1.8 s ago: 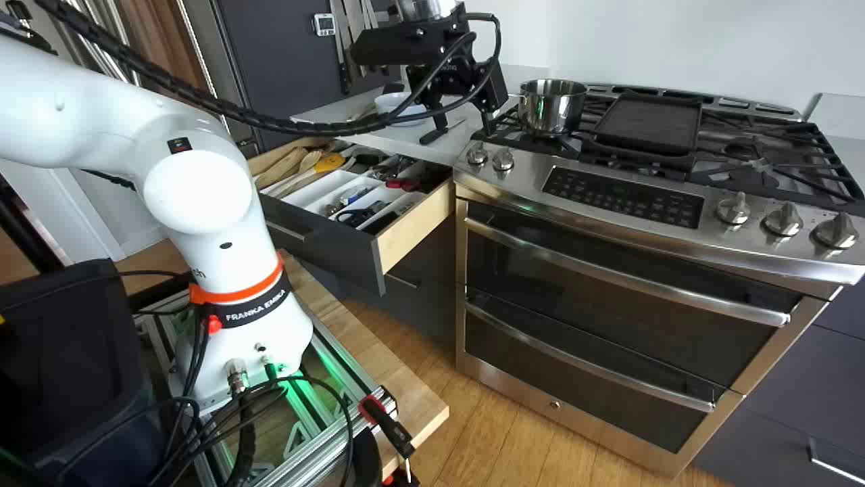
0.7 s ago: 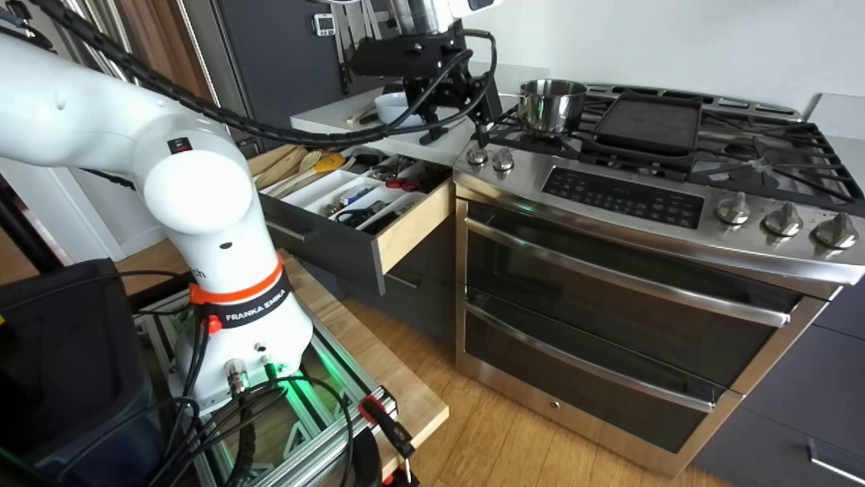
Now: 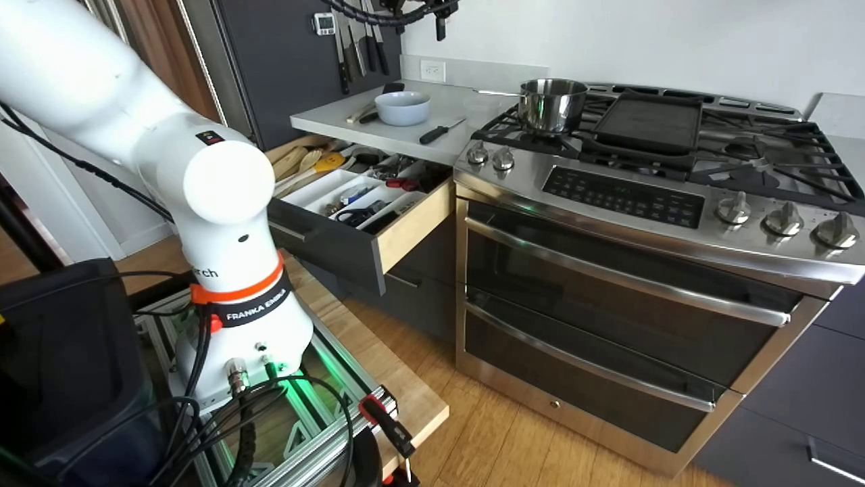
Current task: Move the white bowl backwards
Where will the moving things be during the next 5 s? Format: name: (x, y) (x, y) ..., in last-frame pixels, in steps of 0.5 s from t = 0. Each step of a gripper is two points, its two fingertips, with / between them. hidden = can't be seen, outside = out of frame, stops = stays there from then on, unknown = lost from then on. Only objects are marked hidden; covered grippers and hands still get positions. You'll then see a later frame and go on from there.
gripper: (443, 42)/(405, 37) (409, 25)/(377, 10) (410, 24)/(378, 8) (378, 47)/(355, 28) (370, 81)/(357, 68) (383, 96)/(373, 86) (389, 98)/(380, 86) (408, 106)/(403, 96) (413, 103)/(407, 93) (416, 108)/(409, 97) (418, 115)/(411, 104)

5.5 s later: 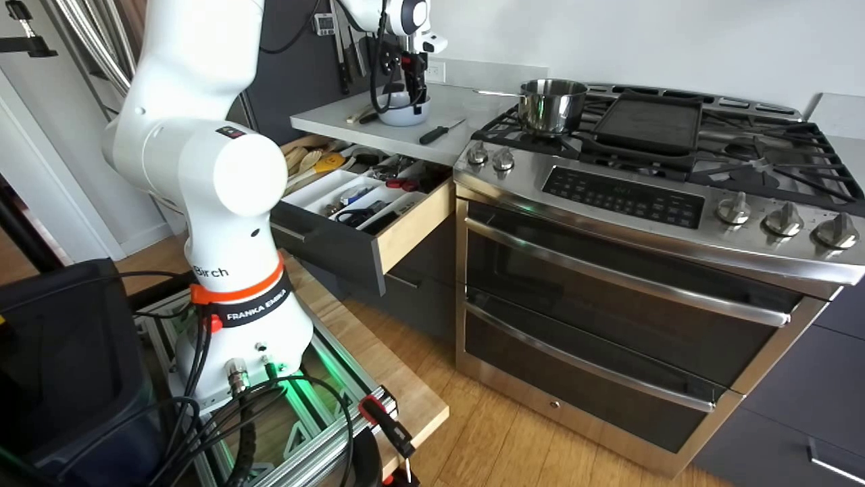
white bowl: (403, 108) (403, 108) (402, 107) (404, 107) (406, 107) (414, 92) (424, 73) (431, 75) (439, 78) (446, 78) (448, 84)
gripper: (419, 114)/(415, 109) (417, 115)/(415, 112) (416, 115)/(415, 113) (415, 115)/(414, 114) (416, 115)/(415, 114) (425, 99)/(425, 98) (435, 79)/(434, 78) (441, 78)/(441, 77) (442, 85)/(442, 84) (451, 83)/(451, 82) (451, 90)/(451, 89)

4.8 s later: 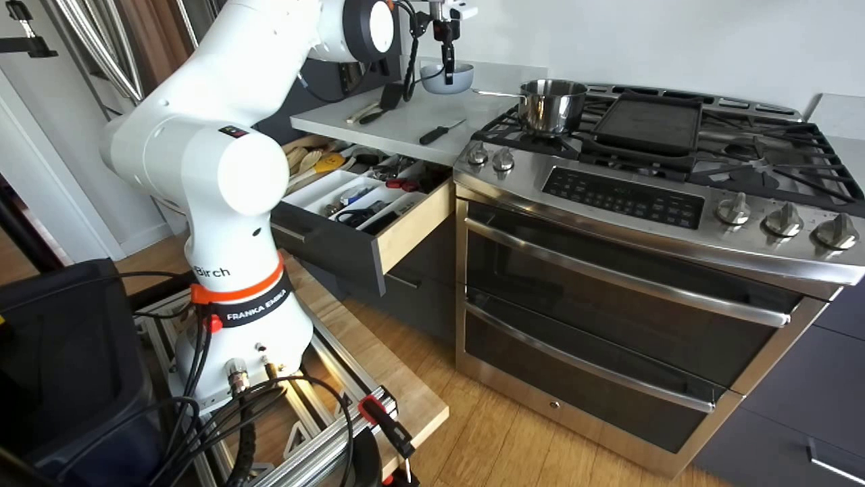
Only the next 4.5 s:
white bowl: (446, 78) (452, 93) (457, 98) stops
gripper: (451, 84)/(450, 83) (452, 100)/(452, 99) (459, 106)/(459, 105) (460, 107)/(460, 106) (461, 106)/(461, 105) (461, 102)/(462, 96) (448, 81)/(445, 69) (422, 54)/(410, 43) (400, 43)/(379, 36) (401, 33)/(373, 31)

